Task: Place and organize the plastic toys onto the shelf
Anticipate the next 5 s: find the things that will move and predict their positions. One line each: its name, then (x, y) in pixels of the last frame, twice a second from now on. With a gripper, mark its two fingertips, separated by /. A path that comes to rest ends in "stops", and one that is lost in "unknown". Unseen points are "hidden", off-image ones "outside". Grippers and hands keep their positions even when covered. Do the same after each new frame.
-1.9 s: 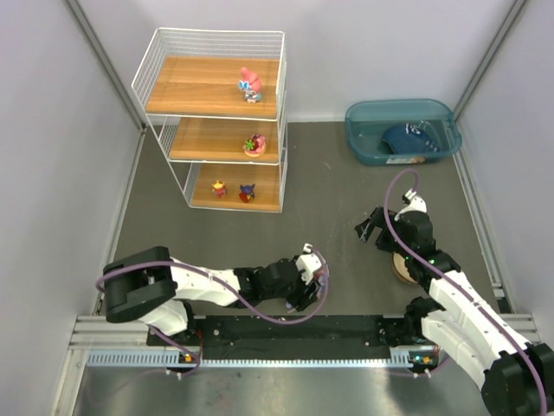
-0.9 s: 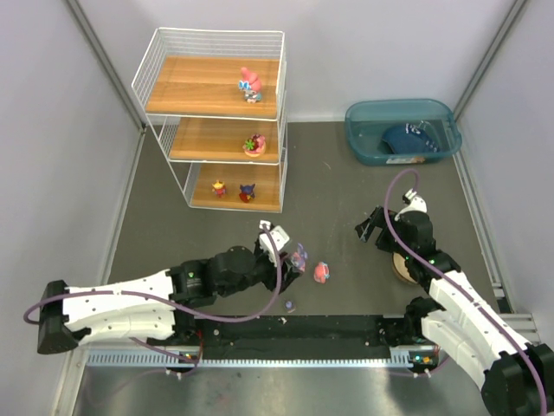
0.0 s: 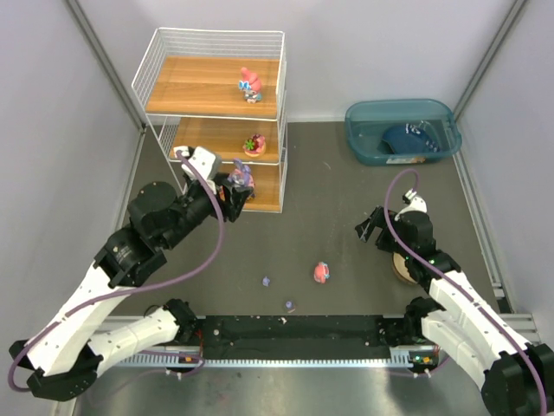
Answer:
purple bunny toy on pink base: (240, 179) (228, 154) (216, 141) (208, 115) (209, 90) (208, 74) (211, 74) (214, 79) stops
robot's left gripper: (231, 176)/(251, 187) (217, 155)/(239, 165) (204, 140)/(227, 150) (195, 118)/(219, 127) (196, 94)/(219, 102) (196, 77)/(219, 84) (201, 77)/(222, 84) (205, 84)/(224, 90) stops

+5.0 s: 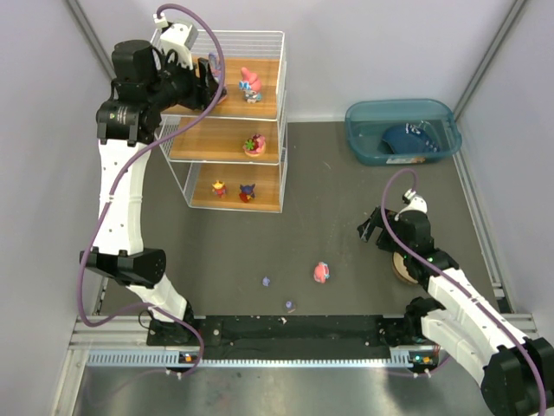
robot's left gripper: (204, 84)/(223, 90) (207, 83)/(225, 90) (208, 82)/(226, 89) (207, 85)/(225, 90) (208, 88)/(226, 93) (206, 89)/(226, 94) (206, 90)/(228, 97) (200, 91)/(226, 98) (188, 103)/(217, 110) (185, 164)/(215, 171) (213, 223)/(235, 231)

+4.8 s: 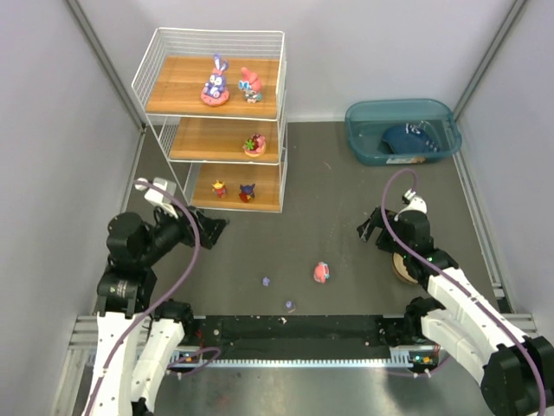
pink and teal figurine: (321, 272) (321, 272) (321, 272) (321, 272) (321, 272) (320, 277) (316, 283) stops
robot's left gripper: (204, 209)/(228, 217) (246, 238)/(265, 253) (273, 243)/(292, 260) (276, 243)/(296, 260) (278, 244)/(298, 260) (279, 245)/(299, 260) (280, 245)/(300, 260) (281, 245)/(301, 260) (278, 244)/(299, 257) (270, 243)/(294, 252) (268, 242)/(292, 250)
robot's right gripper: (358, 229)/(384, 237) (355, 229)/(380, 237) (353, 238)/(355, 239) (336, 253)/(336, 253) (326, 262)/(326, 262) (322, 272)/(322, 272) (323, 280)/(323, 280) (322, 290)/(322, 290) (328, 290)/(328, 290) (333, 281)/(333, 281) (325, 274)/(325, 274)

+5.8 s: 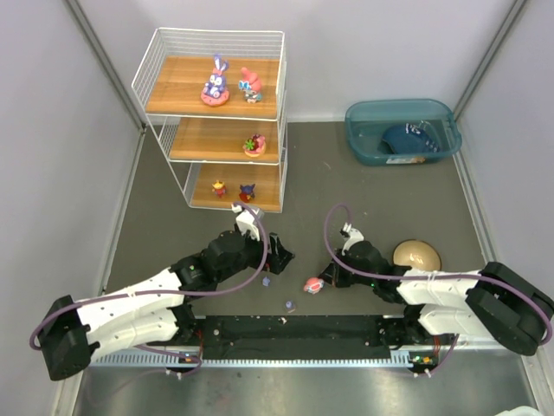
robot's left gripper: (270, 246)/(293, 254) (271, 248)/(294, 256) (273, 249)/(296, 258) (273, 249)/(296, 258) (273, 248)/(295, 258) (284, 262)/(302, 281) (290, 273)/(311, 294) (296, 270)/(318, 290) (298, 273)/(321, 293) (298, 275)/(320, 295) (300, 278)/(320, 295)
robot's right gripper: (319, 277)/(319, 277) (321, 281)/(321, 281) (319, 286)/(319, 286) (314, 294)/(315, 294) (319, 294)/(319, 294) (339, 283)/(339, 283) (344, 280)/(344, 280) stops

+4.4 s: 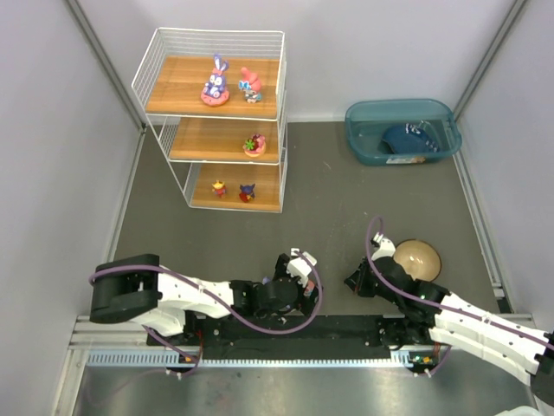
pink and teal figurine: (306, 287) (306, 287) (307, 287) hidden hidden (209, 166) hidden hidden hidden hidden hidden
robot's left gripper: (299, 275)/(321, 294) (299, 277)/(320, 295) (302, 280)/(318, 294) (303, 281)/(317, 294) (290, 248)/(309, 258) (195, 157)/(221, 158) (167, 81)/(193, 82) (160, 81)/(185, 83) (166, 83)/(189, 85) stops

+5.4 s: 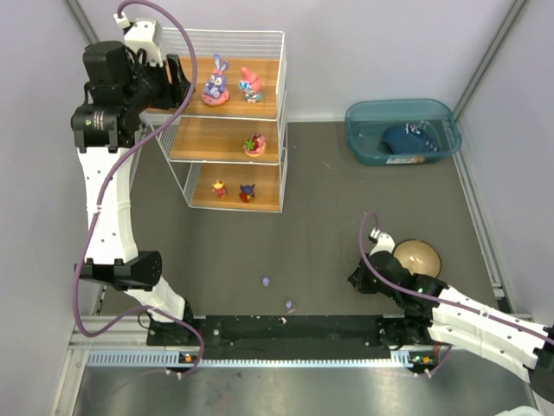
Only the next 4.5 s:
robot's left gripper: (168, 85)/(191, 88) (169, 85)/(192, 88) (169, 85)/(191, 87) (169, 85)/(191, 87) (168, 85)/(193, 87) (167, 85)/(194, 88) (163, 84)/(193, 87) (156, 106)/(191, 112) (168, 172)/(201, 179) (187, 196)/(216, 204)
robot's right gripper: (349, 278)/(349, 278) (349, 278)/(349, 278) (349, 277)/(349, 277) (348, 277)/(350, 277) (346, 277)/(352, 277) (343, 277)/(354, 277) (343, 277)/(355, 277) (342, 276)/(355, 277) (341, 272)/(356, 272) (342, 270)/(358, 270)

